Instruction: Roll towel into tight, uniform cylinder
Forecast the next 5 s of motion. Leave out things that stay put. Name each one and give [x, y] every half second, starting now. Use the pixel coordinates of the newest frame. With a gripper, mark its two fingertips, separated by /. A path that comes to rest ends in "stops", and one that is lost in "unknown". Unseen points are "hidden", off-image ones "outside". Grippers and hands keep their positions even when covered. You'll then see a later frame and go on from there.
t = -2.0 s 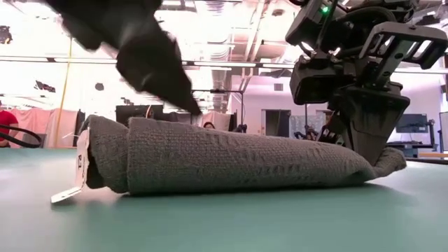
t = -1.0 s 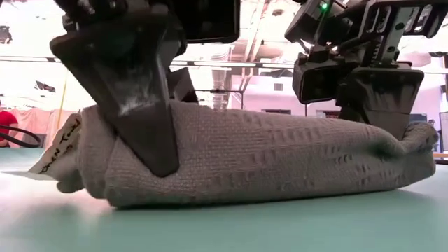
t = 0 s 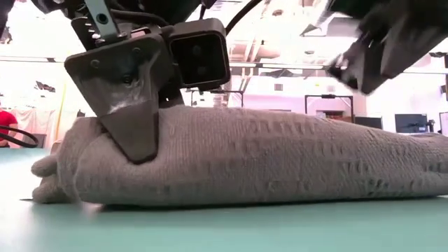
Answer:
rolled gray towel: [238, 160] [237, 154] [235, 151] [246, 155] [243, 156] [238, 160] [237, 162] [236, 163] [231, 164] [211, 164] [212, 167]
left gripper: [143, 162]/[168, 141] [171, 138]/[169, 134] [177, 117]/[163, 127] [148, 122]/[156, 129] [181, 117]/[173, 124] [181, 141]/[177, 144] [172, 162]/[175, 157] [171, 162]/[174, 157] [166, 161]/[172, 156] [123, 129]/[149, 143] [109, 170]/[145, 162]
right gripper: [389, 77]/[365, 94] [399, 135]/[367, 131] [397, 177]/[372, 160] [396, 177]/[380, 160] [369, 152]/[358, 148] [346, 145]/[340, 146] [334, 130]/[330, 132] [333, 106]/[322, 99] [367, 152]/[334, 137] [368, 182]/[336, 161] [357, 186]/[333, 166]

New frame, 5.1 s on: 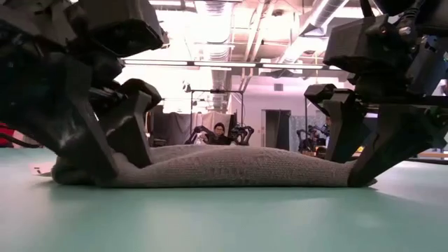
rolled gray towel: [214, 167] [214, 165] [209, 158] [190, 147] [181, 154] [175, 152] [176, 153] [179, 156] [182, 160] stops
left gripper: [109, 182]/[146, 167] [130, 187]/[151, 168] [117, 156]/[128, 153] [84, 108]/[87, 122] [29, 91]/[54, 101] [58, 28]/[80, 33] [220, 115]/[217, 110] [213, 138]/[212, 133] [206, 161]/[207, 157] [207, 166]/[207, 160] [204, 166]/[206, 160]
right gripper: [355, 186]/[333, 166] [349, 178]/[339, 165] [365, 152]/[352, 147] [370, 149]/[353, 145] [362, 171]/[349, 164] [346, 169]/[337, 163] [345, 166]/[337, 162] [346, 158]/[337, 155] [346, 150]/[337, 149] [344, 128]/[334, 125] [348, 106]/[327, 103]

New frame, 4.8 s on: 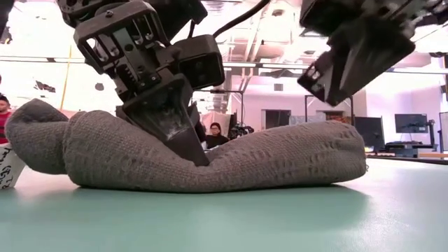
rolled gray towel: [182, 160] [182, 160] [175, 161] [168, 153] [194, 153] [211, 155] [217, 158] [218, 159] [218, 159] [215, 158] [210, 156]
left gripper: [204, 166]/[206, 160] [204, 166]/[206, 160] [202, 165]/[204, 159] [195, 113]/[187, 126] [188, 113]/[183, 114] [178, 131]/[176, 134] [172, 146]/[173, 148] [171, 150]/[172, 151] [171, 150]/[172, 151] [175, 142]/[174, 144] [180, 129]/[176, 132]
right gripper: [333, 106]/[323, 100] [370, 106]/[333, 107] [354, 189]/[318, 162] [337, 183]/[327, 168] [354, 178]/[340, 167] [346, 164]/[343, 163] [342, 154]/[343, 158] [347, 135]/[345, 133] [348, 119]/[331, 114] [335, 146]/[308, 128] [313, 178]/[296, 151]

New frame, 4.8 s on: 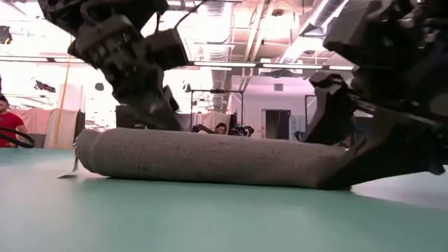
rolled gray towel: [211, 157] [207, 153] [202, 149] [199, 148] [197, 150] [195, 150] [202, 152] [209, 154] [209, 154] [206, 155] [200, 154]
left gripper: [180, 133]/[176, 136] [180, 124]/[175, 127] [179, 115]/[173, 119] [181, 113]/[175, 113] [173, 127]/[170, 124] [142, 150]/[146, 150] [145, 152]/[149, 152] [148, 154]/[153, 154] [148, 154]/[153, 154] [148, 154]/[153, 154] [148, 150]/[153, 150]
right gripper: [319, 186]/[298, 153] [305, 165]/[294, 148] [290, 144]/[291, 144] [280, 131]/[287, 141] [276, 128]/[285, 138] [274, 122]/[283, 134] [285, 111]/[292, 116] [295, 99]/[301, 98] [310, 115]/[296, 115] [310, 168]/[307, 150] [290, 166]/[291, 159]

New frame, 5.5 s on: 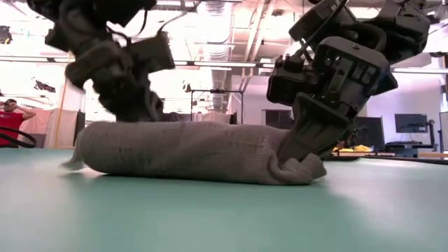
rolled gray towel: [196, 152] [187, 151] [187, 151] [189, 152] [190, 152] [189, 148] [174, 150] [165, 149] [160, 151] [155, 151] [154, 150]
left gripper: [148, 143]/[153, 143] [137, 135]/[141, 135] [129, 143]/[138, 139] [120, 155]/[137, 147] [112, 167]/[137, 154] [122, 165]/[137, 153] [100, 153]/[116, 146] [111, 141]/[122, 141] [111, 141]/[122, 141] [104, 131]/[115, 133] [100, 117]/[113, 121]
right gripper: [278, 163]/[281, 162] [263, 156]/[270, 158] [260, 154]/[267, 157] [259, 152]/[267, 156] [259, 150]/[267, 155] [259, 137]/[267, 143] [299, 140]/[302, 141] [274, 99]/[261, 94] [243, 154]/[239, 142] [240, 171]/[239, 161] [242, 167]/[244, 162]

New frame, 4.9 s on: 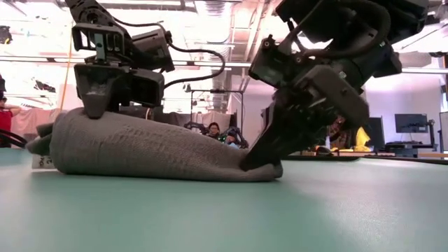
rolled gray towel: [153, 150] [158, 151] [162, 154] [149, 151] [130, 153] [126, 153] [127, 155] [127, 155] [127, 155] [143, 154] [159, 153]
left gripper: [94, 118]/[106, 122] [126, 112]/[137, 115] [138, 143]/[146, 141] [134, 149]/[143, 147] [131, 152]/[140, 150] [127, 151]/[146, 150] [127, 151]/[147, 150] [127, 151]/[147, 150] [129, 151]/[147, 150] [137, 147]/[154, 146] [146, 143]/[161, 143]
right gripper: [241, 169]/[242, 162] [249, 162]/[253, 160] [246, 153]/[252, 154] [243, 129]/[249, 134] [232, 147]/[238, 148] [225, 131]/[232, 137] [271, 150]/[267, 143] [286, 85]/[270, 81] [260, 151]/[237, 124] [275, 155]/[256, 133] [290, 159]/[276, 142]

